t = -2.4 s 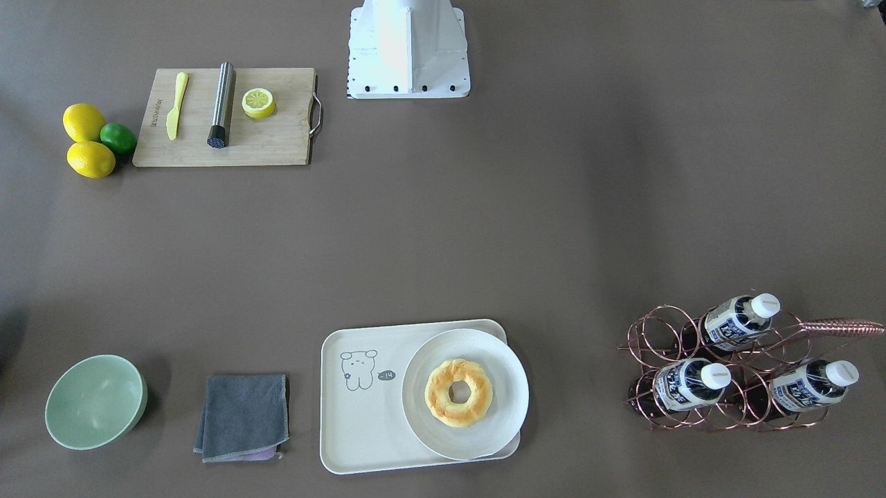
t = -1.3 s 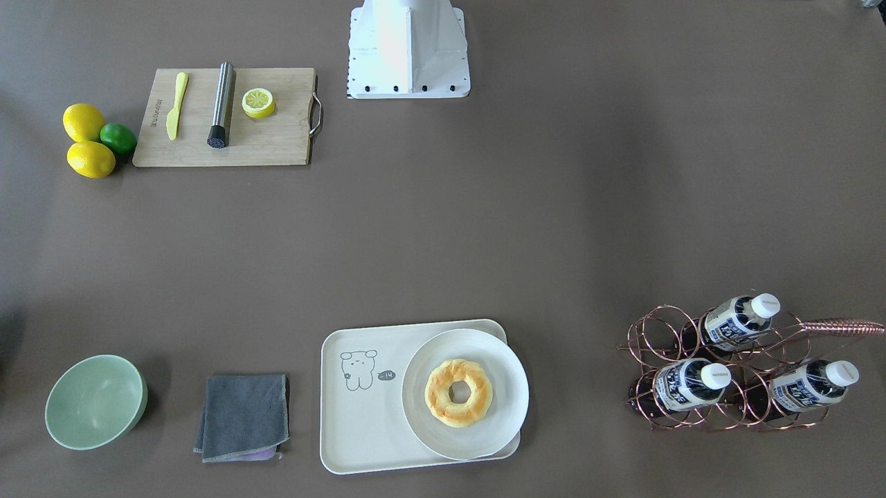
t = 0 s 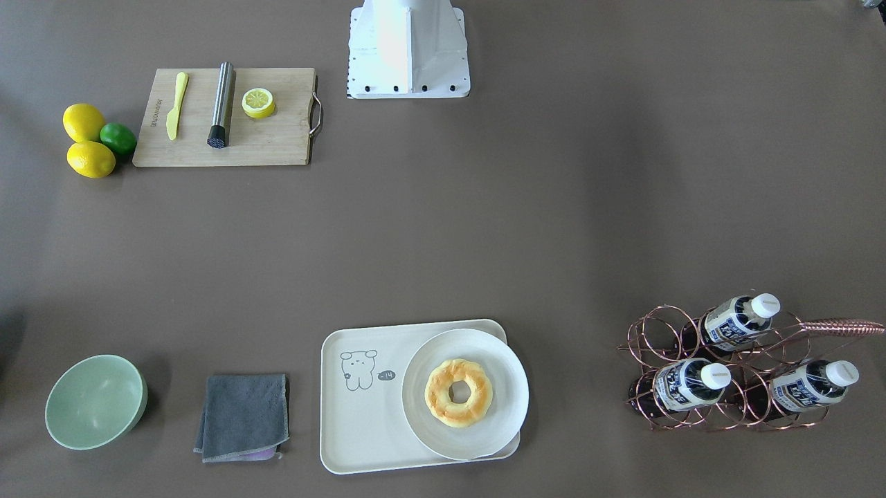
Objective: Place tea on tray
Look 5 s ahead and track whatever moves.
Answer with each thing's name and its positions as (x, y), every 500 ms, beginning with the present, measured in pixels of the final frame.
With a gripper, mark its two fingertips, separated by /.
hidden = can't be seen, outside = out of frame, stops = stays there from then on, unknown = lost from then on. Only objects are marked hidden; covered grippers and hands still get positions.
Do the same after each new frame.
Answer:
robot's left gripper: outside outside outside outside outside outside/(877, 137) (859, 171)/(802, 141) (780, 197)/(720, 174) (762, 228)/(695, 220) (774, 248)/(708, 241) (805, 270)/(738, 263)

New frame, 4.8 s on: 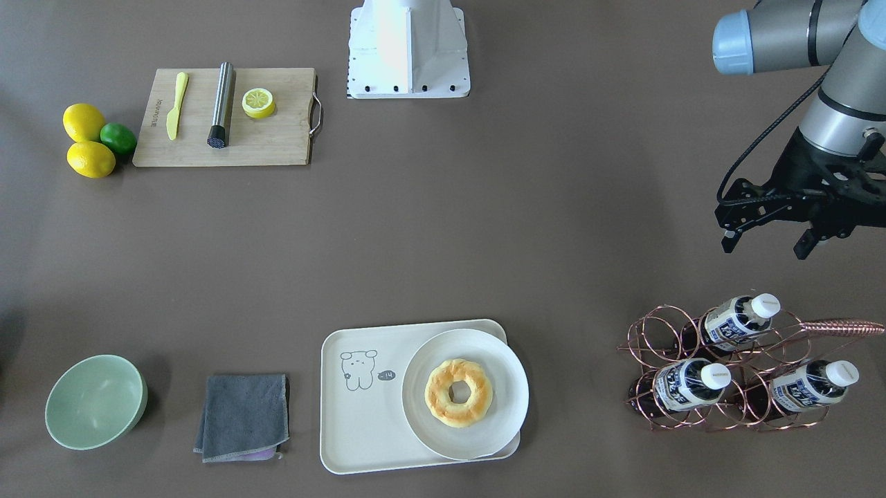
tea bottle with white cap: (728, 325) (728, 325) (728, 325) (729, 325) (732, 325) (744, 317) (767, 282) (780, 246) (649, 202) (517, 157) (452, 158)
robot's left gripper: (795, 256)/(727, 250) (804, 290)/(740, 285) (795, 305)/(738, 301) (789, 312)/(736, 308) (773, 320)/(747, 317) (794, 316)/(770, 313) (837, 290)/(812, 288) (860, 221)/(830, 219) (691, 135)/(665, 136) (535, 109)/(512, 110) (441, 122)/(417, 124)

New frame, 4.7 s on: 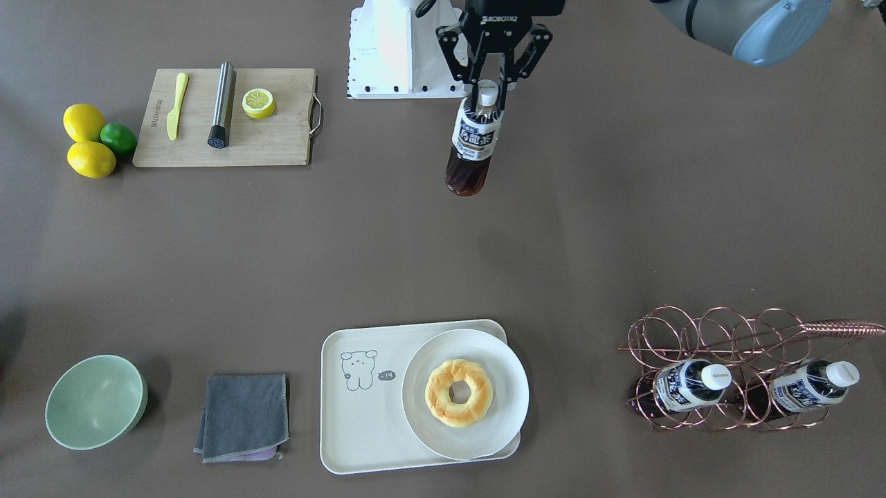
tea bottle with white cap: (473, 142) (442, 166) (410, 191) stops
robot's left gripper: (495, 110)/(472, 111) (427, 134)/(404, 136) (414, 169)/(392, 171) (411, 170)/(389, 171) (412, 168)/(391, 169) (414, 168)/(391, 169) (432, 157)/(373, 156) (527, 185)/(463, 183) (653, 224)/(587, 223) (818, 226)/(750, 230) outside
robot's right gripper: outside outside outside outside outside outside outside outside outside outside (85, 218)/(15, 222)

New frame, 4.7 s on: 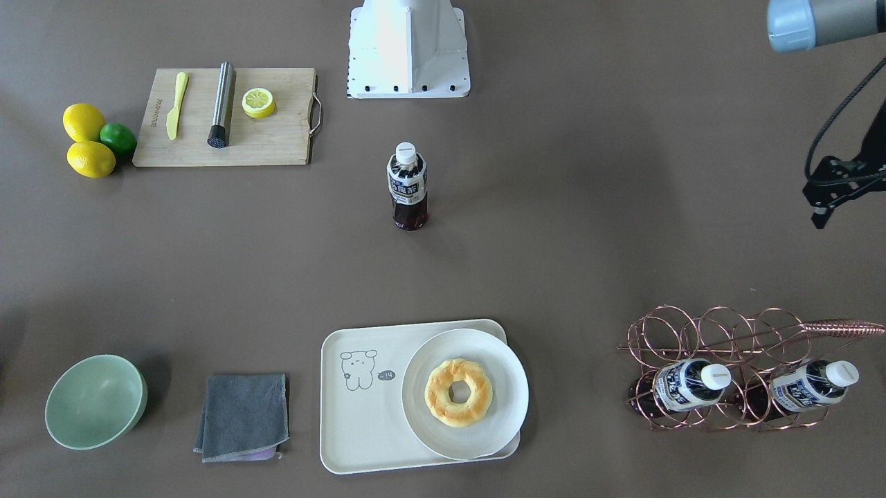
robot's left gripper: outside/(817, 225) outside outside outside outside outside outside stops
robot's right gripper: outside (136, 212)/(66, 216) (280, 168)/(210, 169) (356, 134)/(290, 141) (410, 109)/(349, 119) (431, 131)/(374, 141) (430, 142)/(377, 150) (429, 152)/(382, 160) (431, 156)/(384, 164) (427, 157)/(385, 162) (424, 157)/(391, 160)

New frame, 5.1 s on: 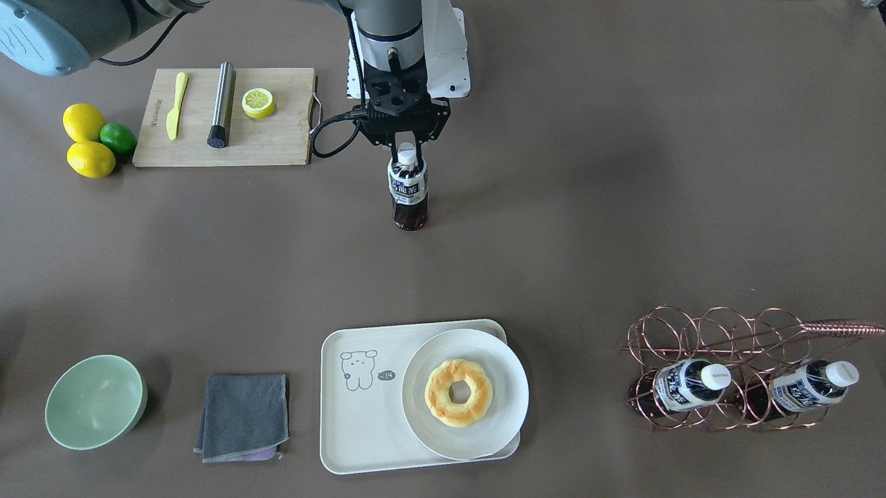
tea bottle with white cap: (408, 188) (401, 201) (379, 233) (350, 291) (346, 342) (343, 383) stops
robot's right gripper: (420, 158)/(394, 160) (413, 165)/(392, 167) (383, 191)/(360, 193) (353, 271)/(327, 273) (347, 344)/(321, 347) (347, 360)/(322, 363) (345, 359)/(320, 363) (355, 354)/(315, 360) (373, 346)/(303, 356) (371, 299)/(295, 310) (240, 258)/(157, 265)

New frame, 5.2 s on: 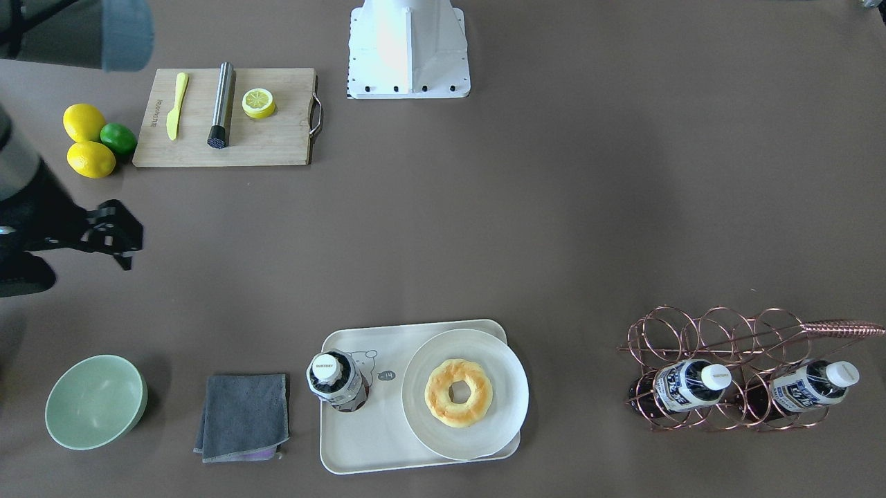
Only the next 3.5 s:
robot's right gripper: (126, 263)/(37, 275) outside outside outside stops

